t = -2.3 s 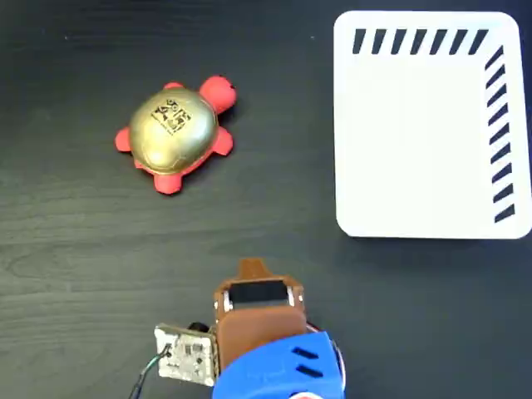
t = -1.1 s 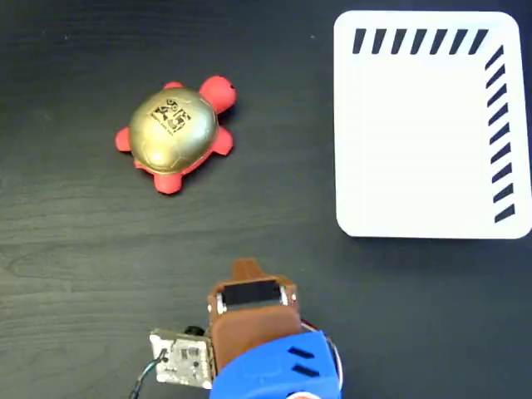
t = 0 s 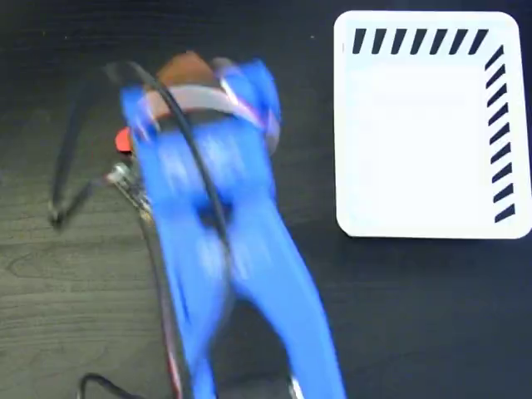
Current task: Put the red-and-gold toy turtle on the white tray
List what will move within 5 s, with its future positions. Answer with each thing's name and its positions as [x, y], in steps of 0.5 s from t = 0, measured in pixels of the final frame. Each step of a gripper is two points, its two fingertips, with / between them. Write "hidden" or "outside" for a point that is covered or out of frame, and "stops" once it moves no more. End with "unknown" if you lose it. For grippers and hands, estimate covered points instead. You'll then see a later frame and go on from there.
red-and-gold toy turtle: [176, 133] [176, 133] [176, 133] [176, 133] [176, 133] [179, 132] [186, 124] [195, 76] [249, 49] [371, 68] [436, 83]
brown robot gripper: [191, 125]/[187, 62] [179, 162]/[155, 79] [191, 158]/[166, 75] [193, 164]/[170, 83] [193, 165]/[171, 85] [191, 163]/[171, 91] [195, 154]/[175, 87] [203, 109]/[186, 38] [253, 82]/[243, 11] [364, 101]/[373, 31] [426, 116]/[444, 49]

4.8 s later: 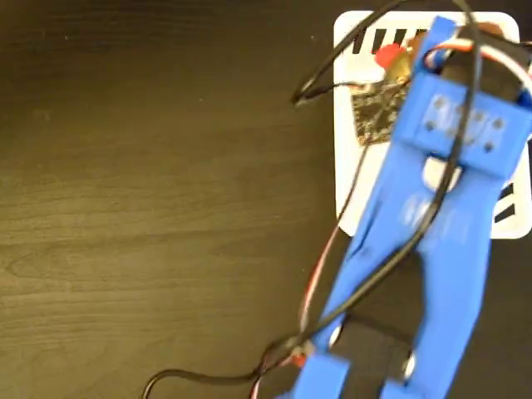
red-and-gold toy turtle: [445, 79] [433, 93] [426, 106] [421, 107] stops
brown robot gripper: [431, 112]/[451, 43] [423, 126]/[440, 59] [417, 139]/[433, 72] [413, 141]/[429, 64] [409, 143]/[427, 57] [394, 101]/[408, 36] [374, 37]/[379, 0] outside [195, 148]/[192, 135] [242, 233]/[241, 224] [245, 267]/[245, 258]

